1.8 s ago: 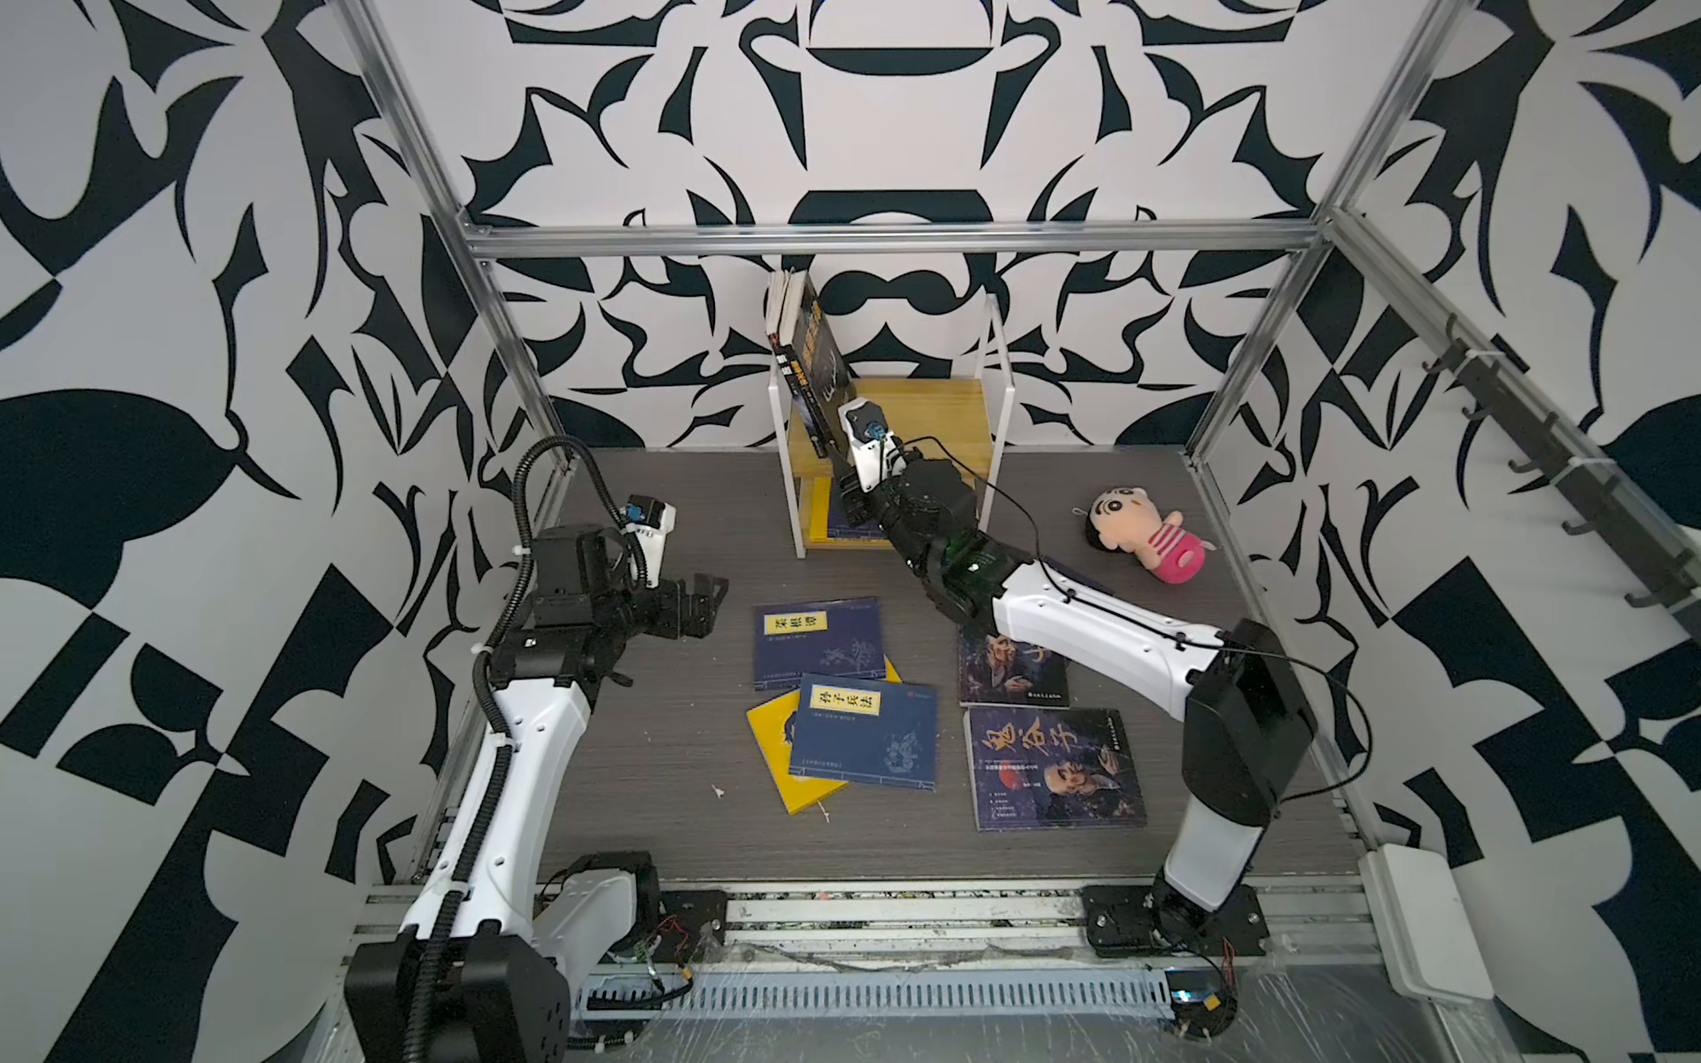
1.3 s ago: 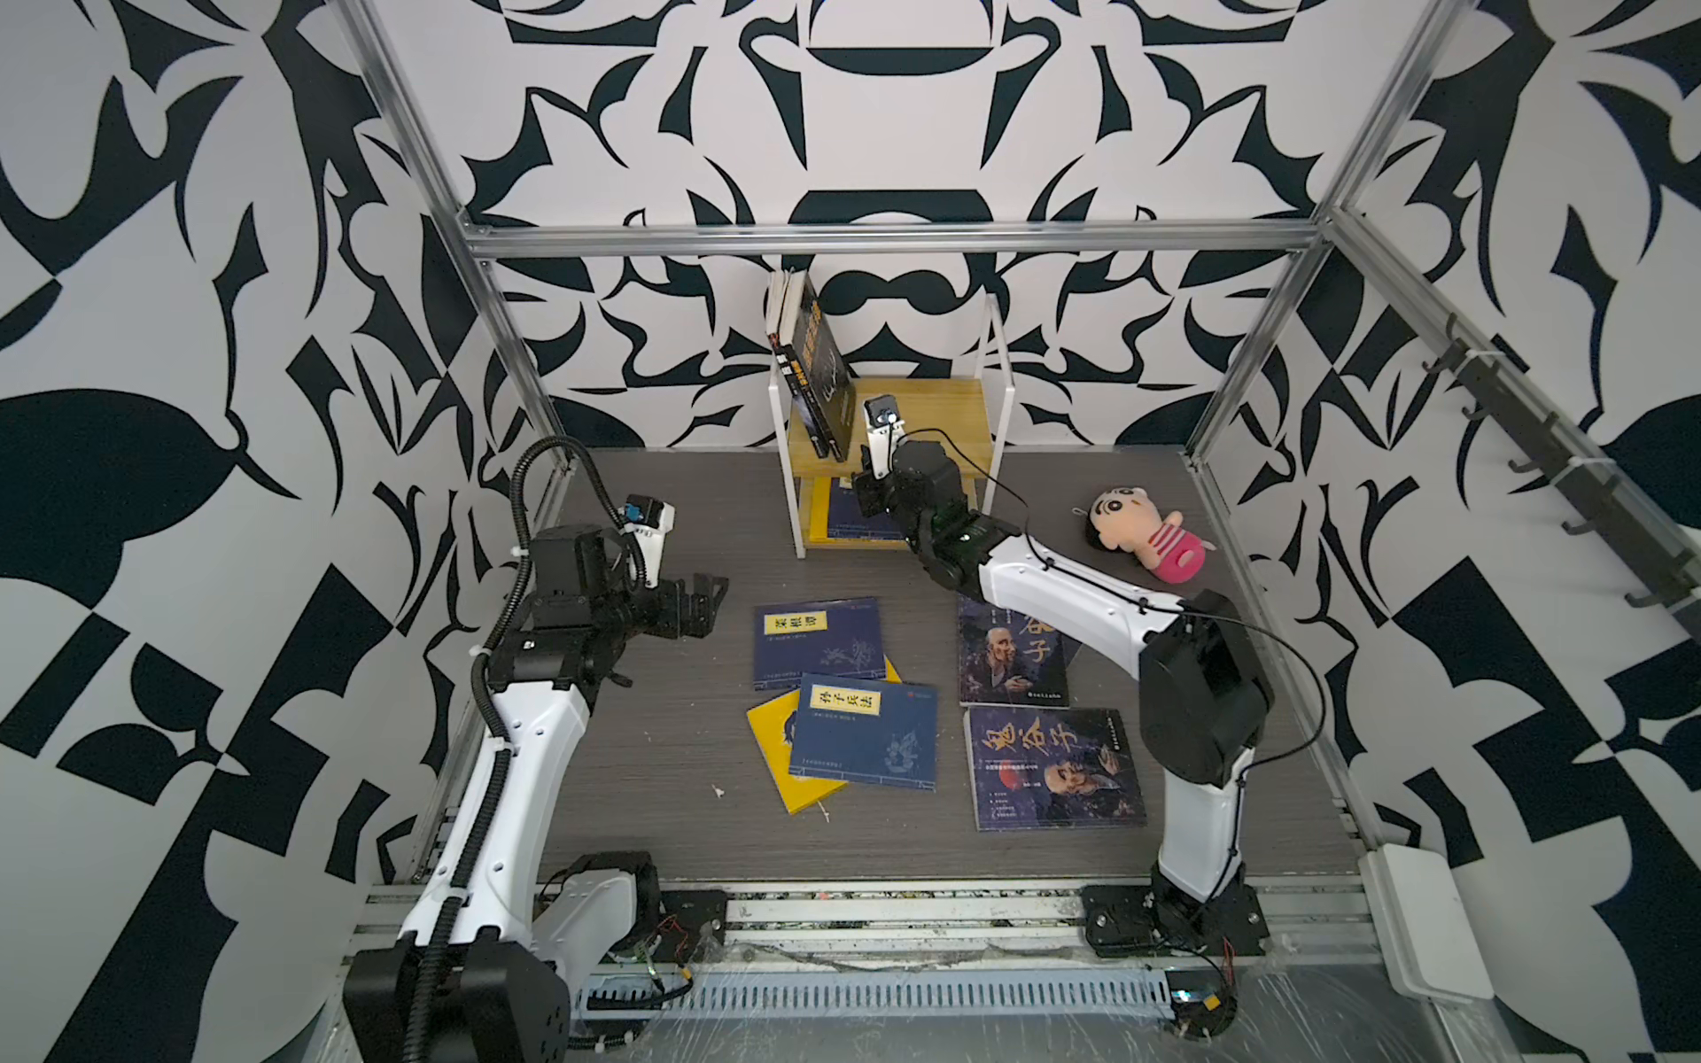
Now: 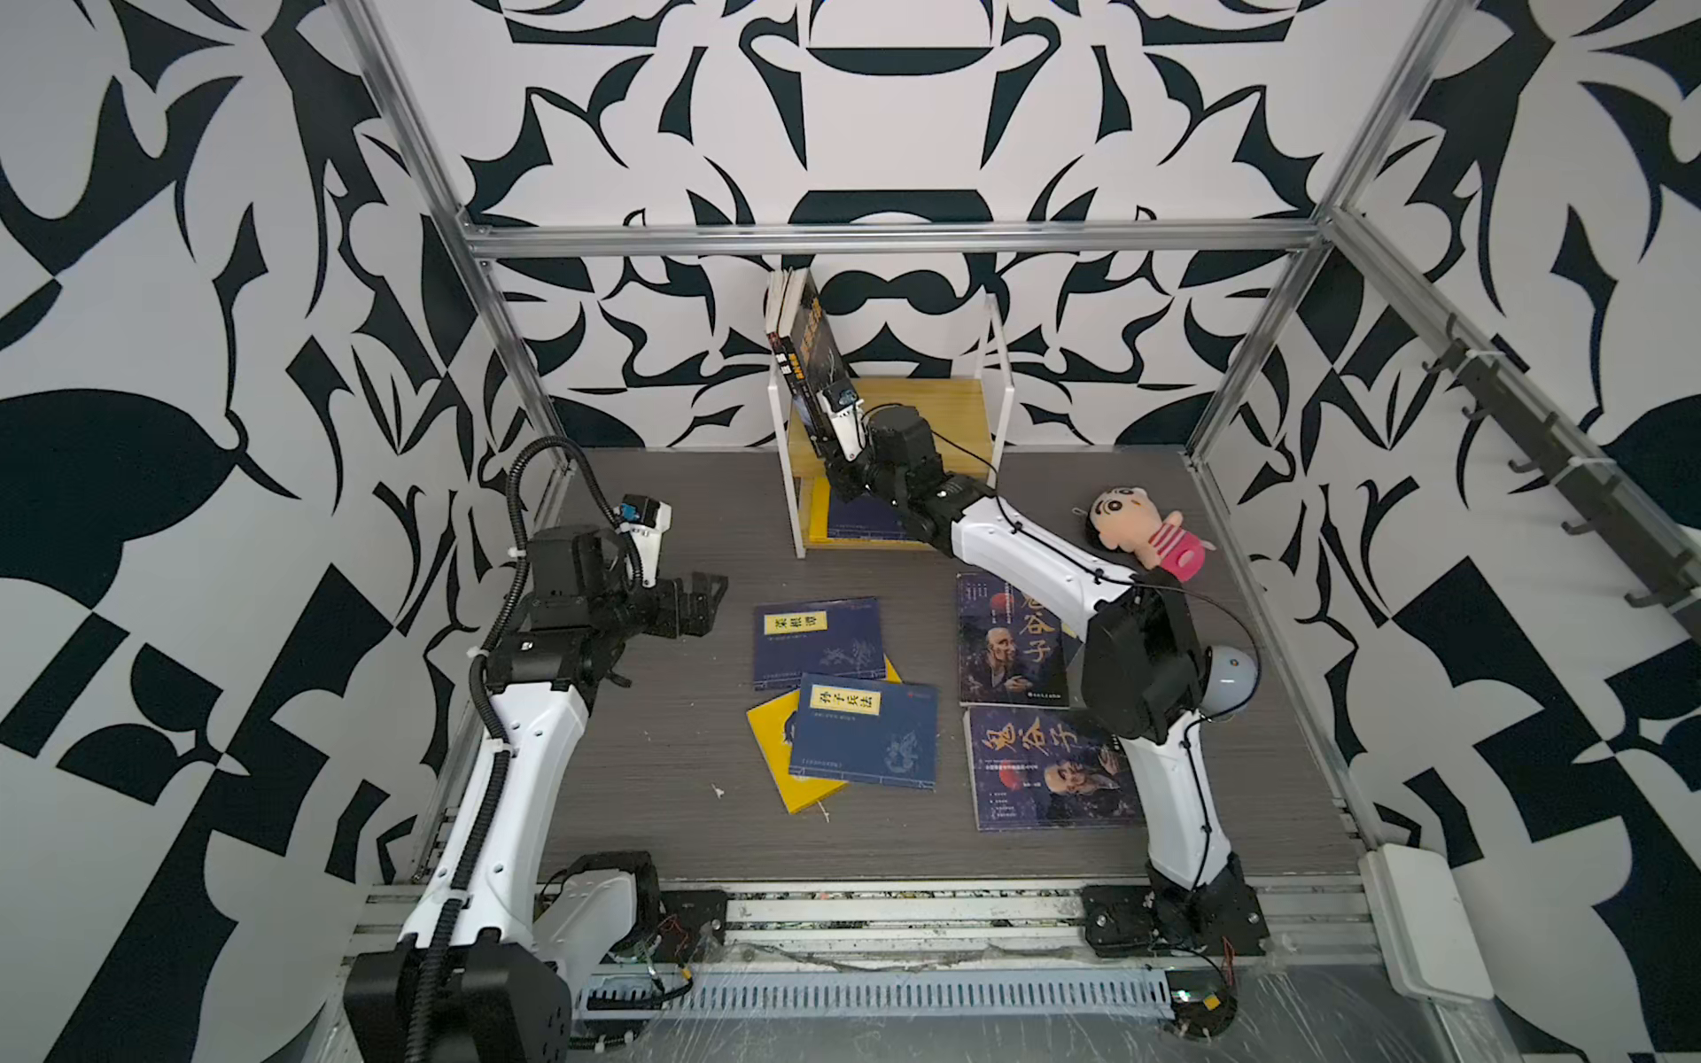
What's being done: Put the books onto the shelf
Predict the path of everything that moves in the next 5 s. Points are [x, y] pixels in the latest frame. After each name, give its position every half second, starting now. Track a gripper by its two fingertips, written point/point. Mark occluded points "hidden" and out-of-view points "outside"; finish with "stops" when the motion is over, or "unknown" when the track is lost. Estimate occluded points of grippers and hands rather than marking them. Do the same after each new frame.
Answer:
blue book with yellow label: [864, 731] [864, 731] [864, 731] [864, 731] [864, 731] [865, 731] [869, 731] [873, 722] [872, 697] [854, 665] [831, 632]
robot's left gripper: [657, 572]/[724, 581] [661, 572]/[727, 582] [695, 582]/[754, 592] [758, 636]/[808, 640] [774, 704]/[822, 688] [798, 729]/[837, 713] [806, 733]/[835, 721] [810, 733]/[835, 723] [790, 695]/[825, 679] [765, 625]/[794, 603] [769, 627]/[792, 603]
robot's right gripper: [819, 446]/[832, 438] [843, 479]/[864, 467] [913, 556]/[951, 547] [929, 674]/[967, 672] [929, 736]/[962, 744] [916, 752]/[949, 763] [910, 750]/[936, 762] [910, 726]/[928, 735] [913, 720]/[915, 720] [902, 675]/[903, 675] [873, 656]/[874, 656]

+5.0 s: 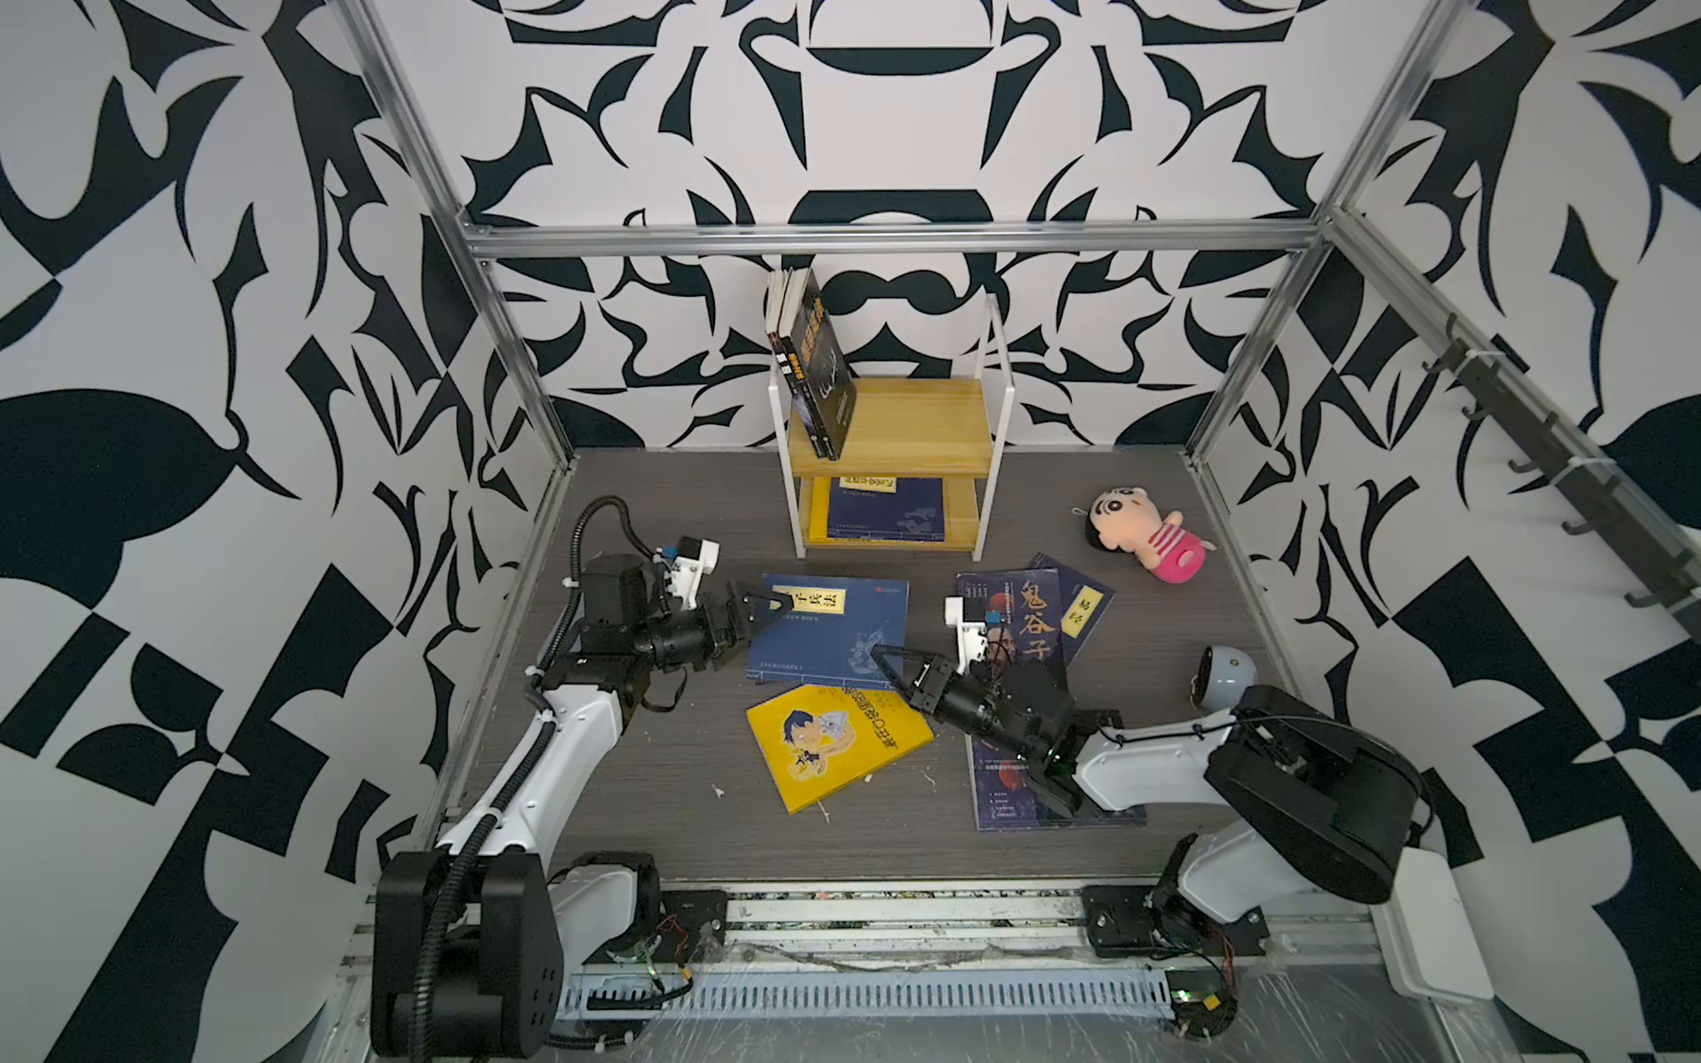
blue book with yellow label: [829, 630] [829, 613] [825, 614] [812, 614] [804, 614] [803, 614] [815, 606] [836, 592] [888, 539] [885, 531] [882, 524]
robot's left gripper: [768, 628]/[793, 603] [736, 627]/[768, 601] [770, 606]/[774, 600] [761, 602]/[763, 599] [749, 603]/[751, 599] [749, 604]/[751, 601] [747, 604]/[750, 599] [735, 612]/[760, 583] [702, 607]/[749, 591] stops
robot's right gripper: [873, 656]/[873, 657] [878, 640]/[879, 641] [870, 641]/[870, 641] [892, 663]/[905, 670] [888, 663]/[916, 646] [825, 684]/[841, 649] [806, 643]/[807, 641] [859, 605]/[860, 602] [902, 550]/[902, 548] [885, 534]/[885, 532] [888, 544]/[888, 542]

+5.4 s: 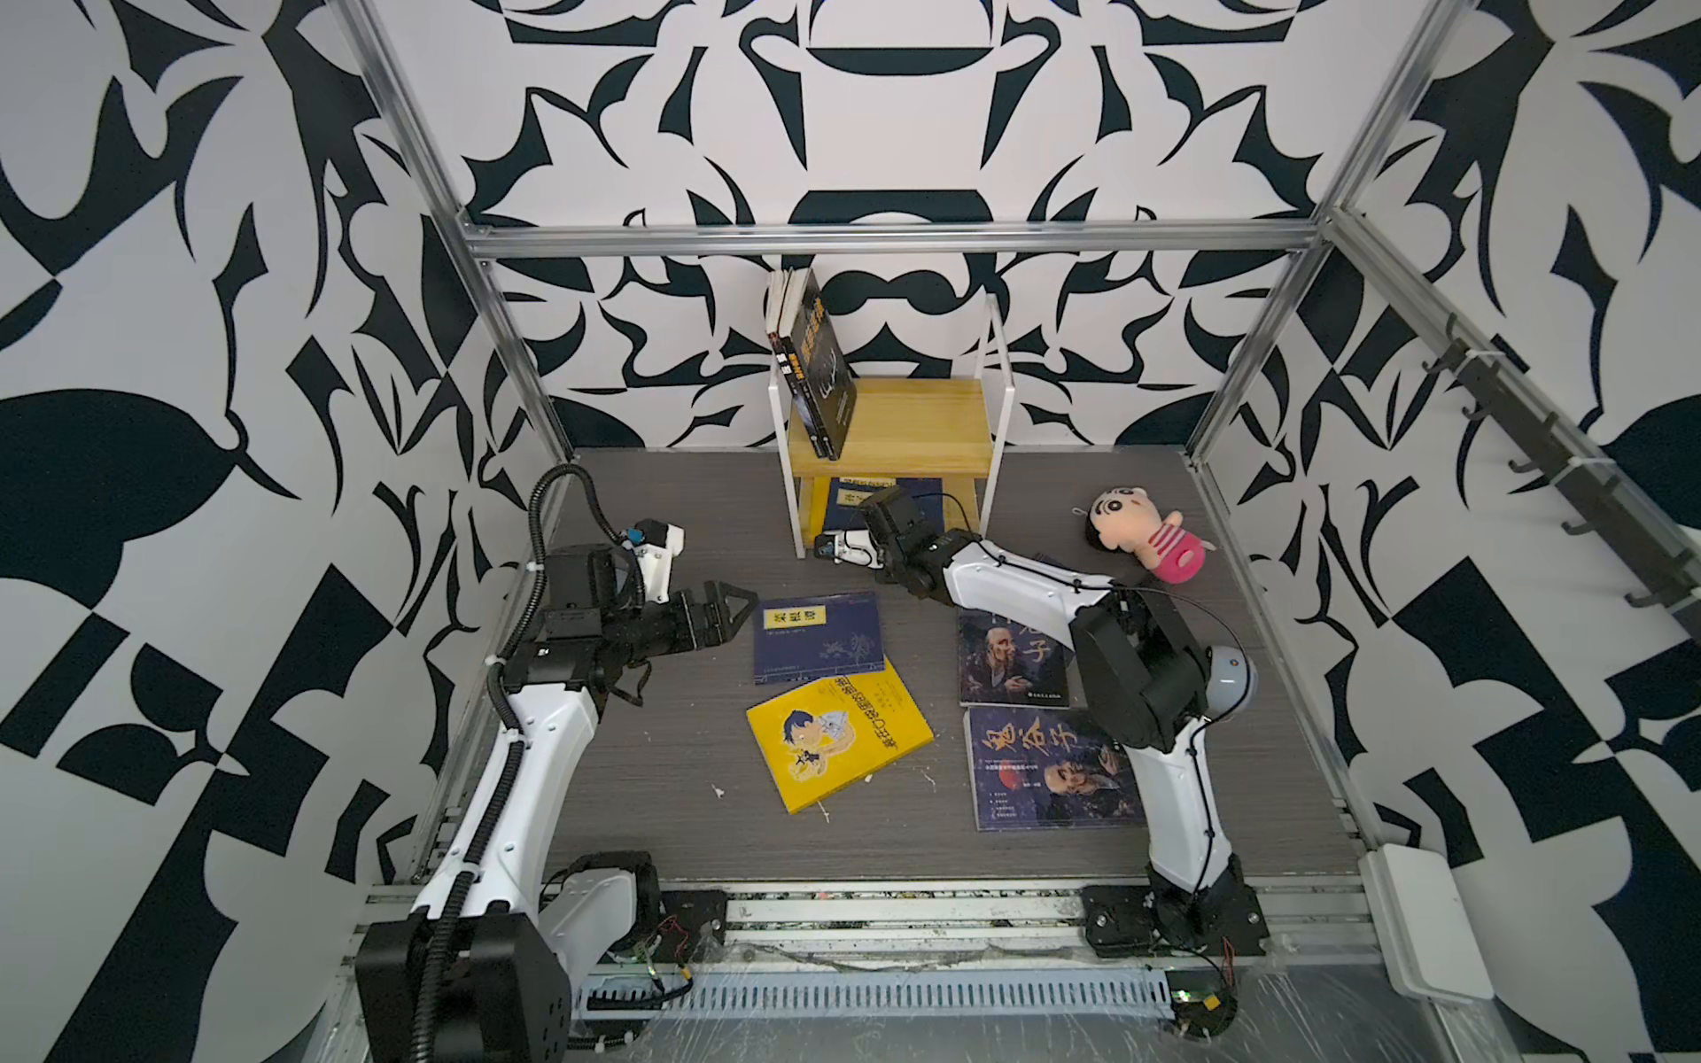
robot's right gripper: [891, 533]/[891, 532] [891, 553]/[891, 528] [897, 550]/[900, 518] [895, 555]/[899, 523] [893, 534]/[897, 513] [880, 544]/[889, 511] [877, 537]/[884, 517] [872, 532]/[879, 514] [872, 536]/[887, 507] [883, 557]/[914, 539] [890, 615]/[921, 618]

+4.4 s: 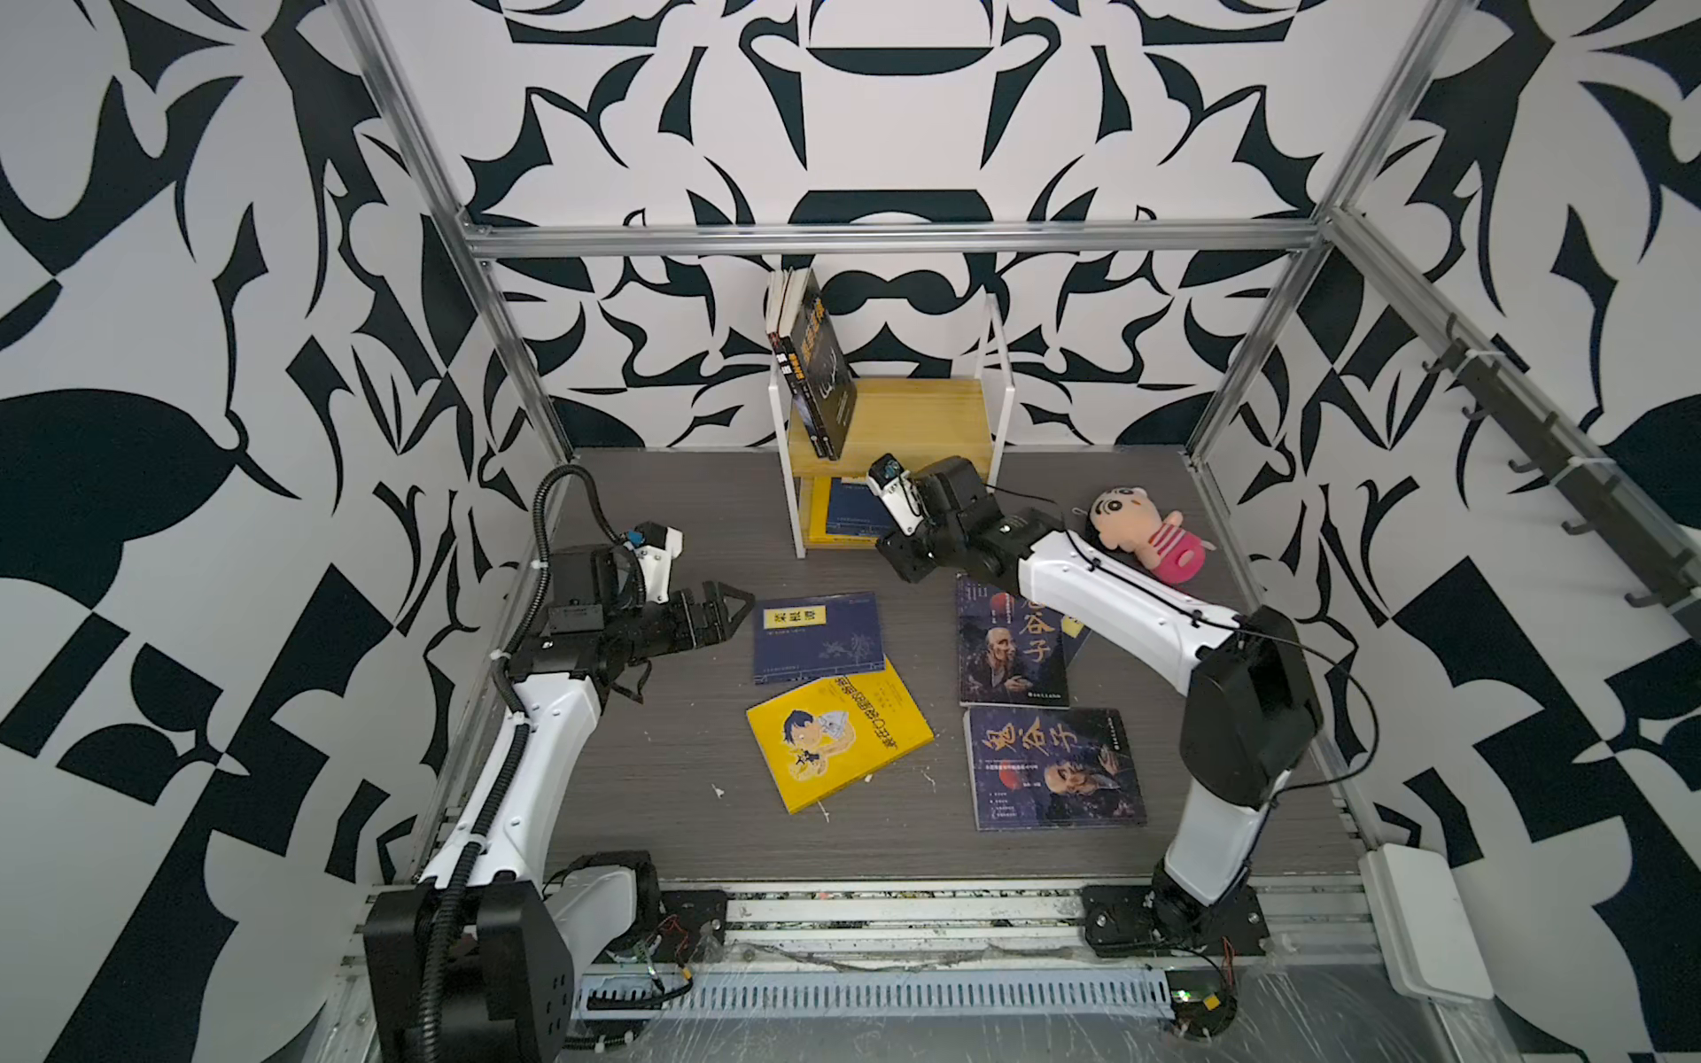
navy book with yellow label: [819, 640] [819, 640] [819, 640] [817, 640] [803, 635] [792, 632] [780, 632] [779, 631] [800, 618] [841, 592] [841, 595]
robot's left gripper: [701, 612]/[751, 600] [706, 630]/[752, 609] [714, 644]/[755, 612] [723, 665]/[759, 624] [733, 667]/[757, 636] [741, 668]/[763, 640] [738, 663]/[761, 636] [734, 659]/[760, 631] [692, 618]/[735, 591] [705, 599]/[740, 581] [719, 599]/[747, 582]
robot's right gripper: [879, 547]/[908, 524] [893, 613]/[925, 614] [880, 617]/[905, 629] [856, 616]/[877, 632] [845, 617]/[861, 632] [839, 613]/[849, 625] [828, 616]/[833, 623] [827, 625]/[828, 626] [857, 607]/[858, 608] [911, 587]/[912, 588] [913, 588]/[913, 589]

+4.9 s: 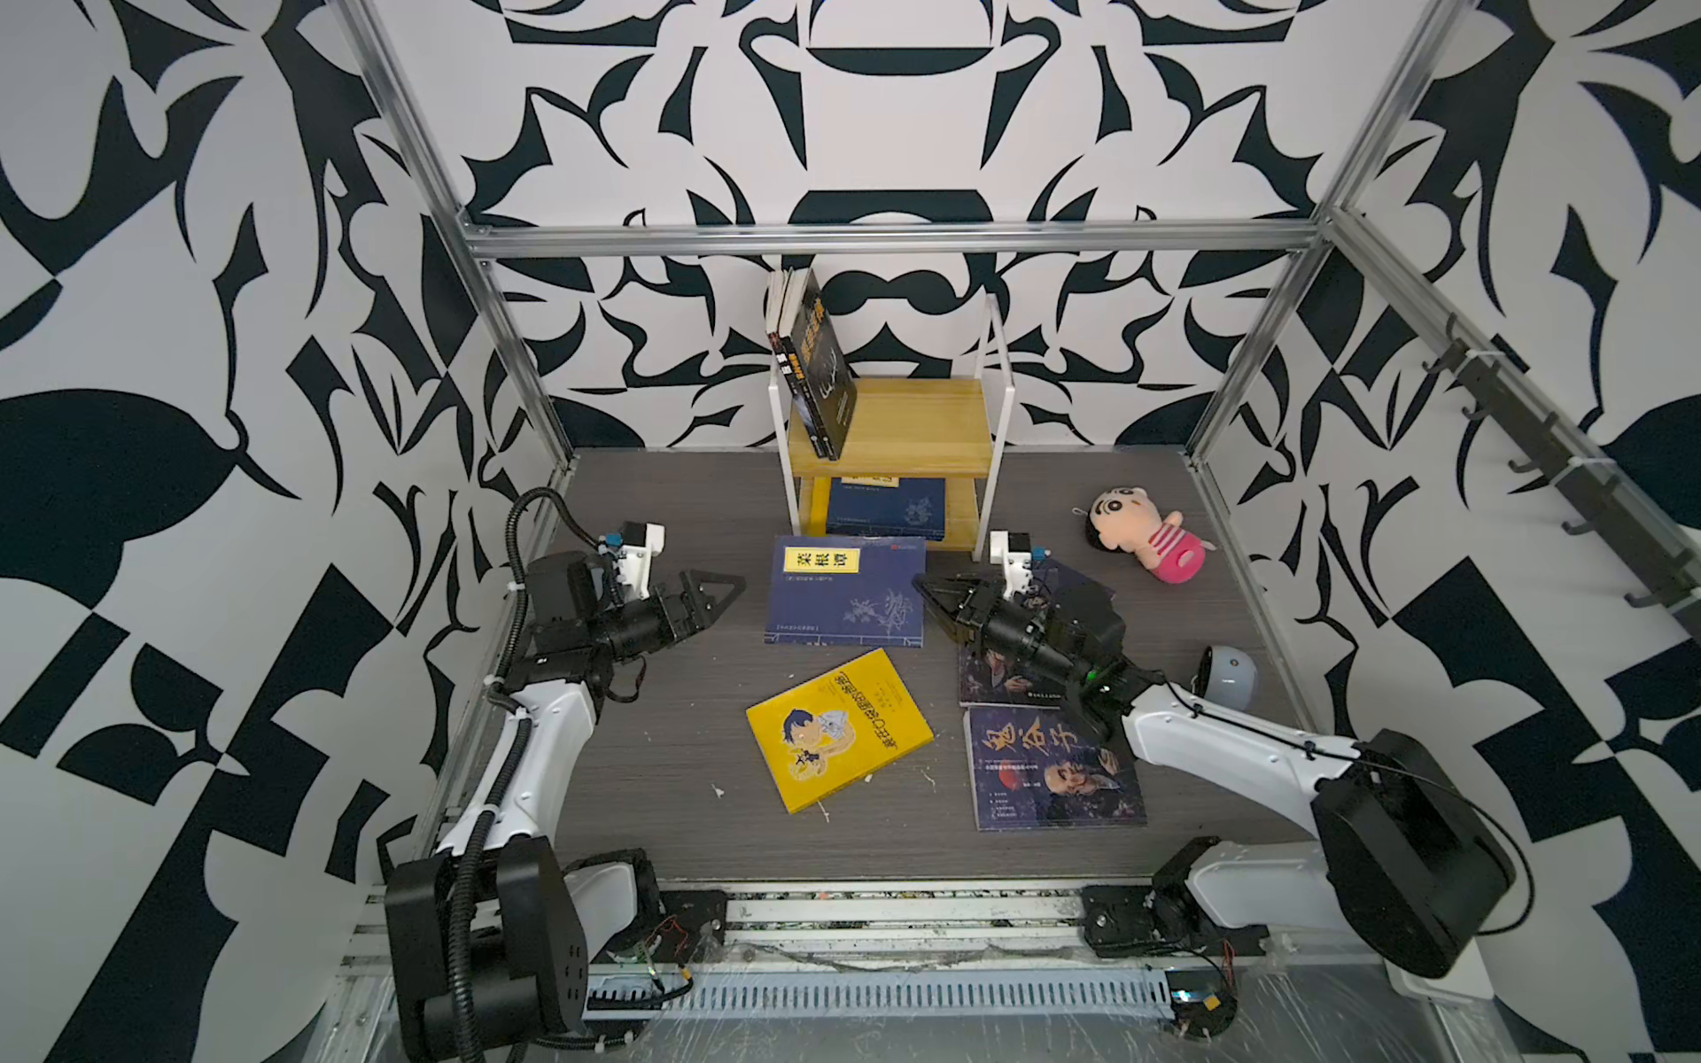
navy book with yellow label: [845, 590] [827, 614] [821, 617] [817, 624] [800, 622] [784, 620] [781, 619] [780, 619] [771, 625] [800, 627] [866, 582]
robot's left gripper: [714, 600]/[743, 582] [743, 601]/[765, 589] [765, 603]/[770, 601] [764, 603]/[765, 602] [751, 597]/[753, 596] [747, 597]/[748, 596] [746, 598]/[747, 597] [745, 599]/[746, 597] [738, 601]/[746, 592] [706, 608]/[736, 592] [677, 613]/[729, 603]
robot's right gripper: [914, 586]/[914, 587] [894, 604]/[894, 605] [889, 607]/[889, 608] [900, 617]/[903, 623] [954, 630]/[969, 638] [892, 697]/[919, 679] [801, 740]/[834, 670] [783, 672]/[810, 626] [790, 648]/[791, 646] [839, 641]/[840, 638] [903, 597]/[904, 594]

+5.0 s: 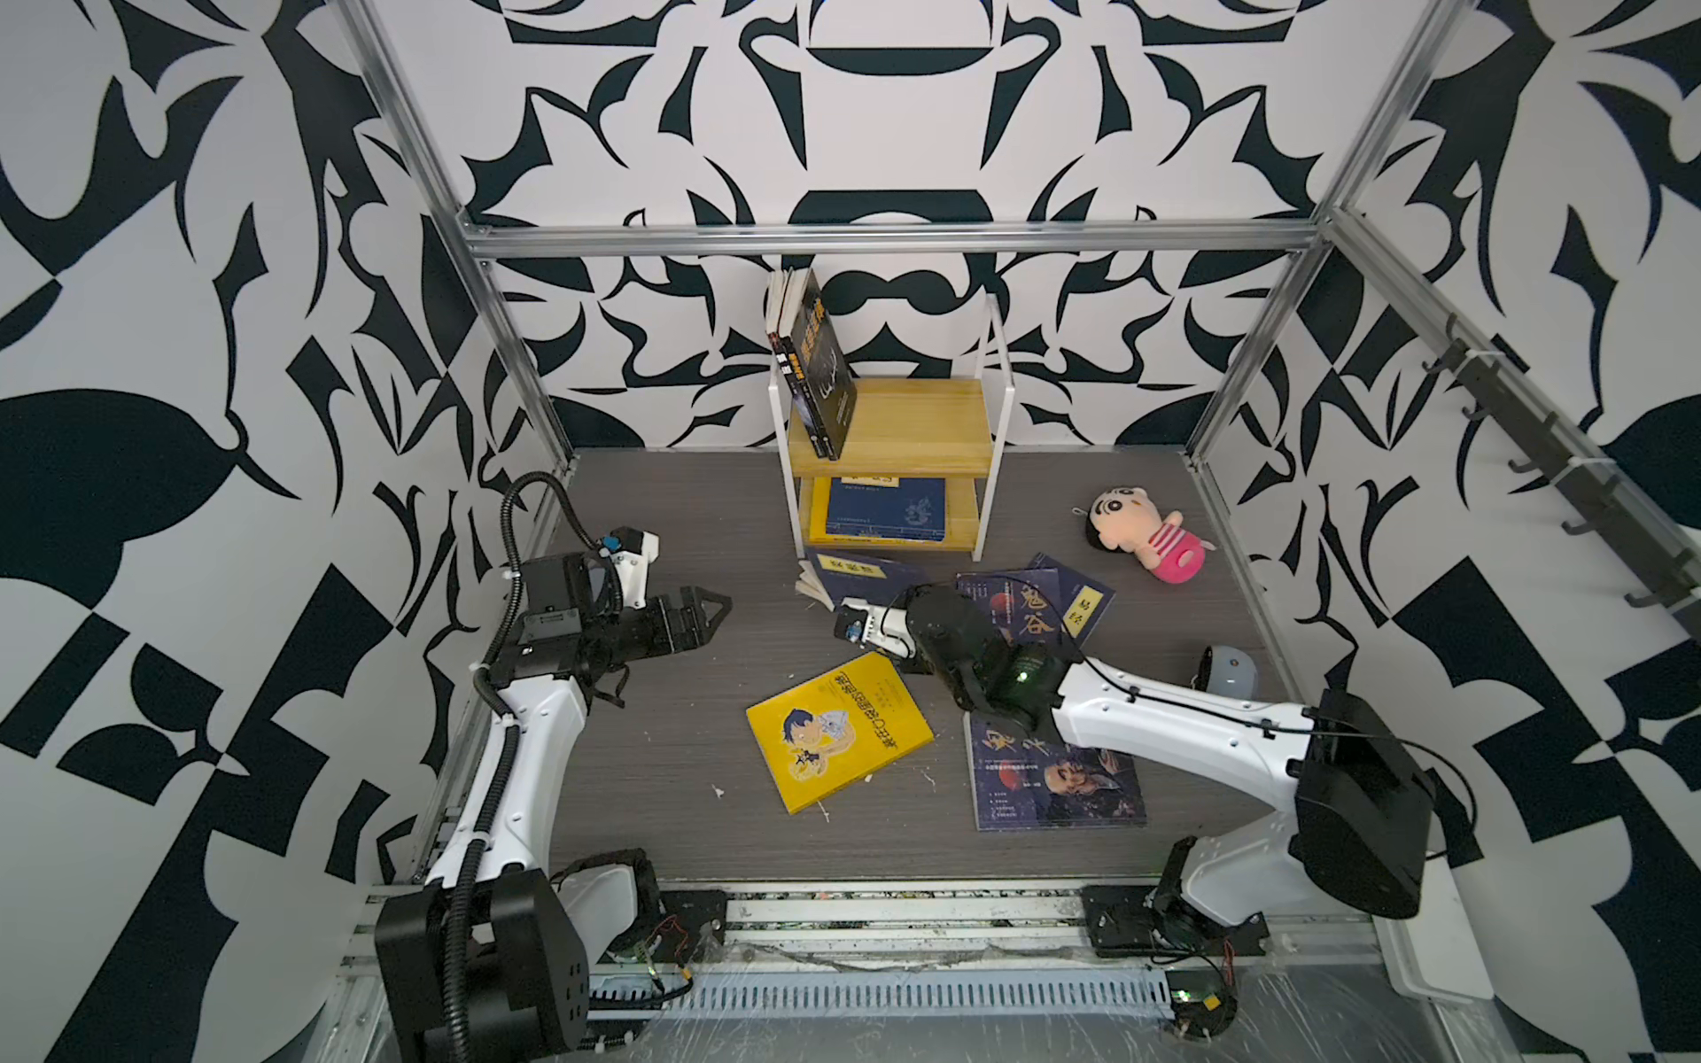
navy book with yellow label: [866, 582] [886, 532] [887, 514] stops
robot's right gripper: [903, 597]/[904, 594] [919, 543]/[919, 541] [908, 505]/[908, 503] [902, 543]/[902, 540] [905, 514]/[906, 511] [901, 519]/[901, 517] [893, 539]/[896, 516] [889, 561]/[892, 521] [885, 565]/[887, 529] [880, 543]/[882, 520] [876, 543]/[878, 512]

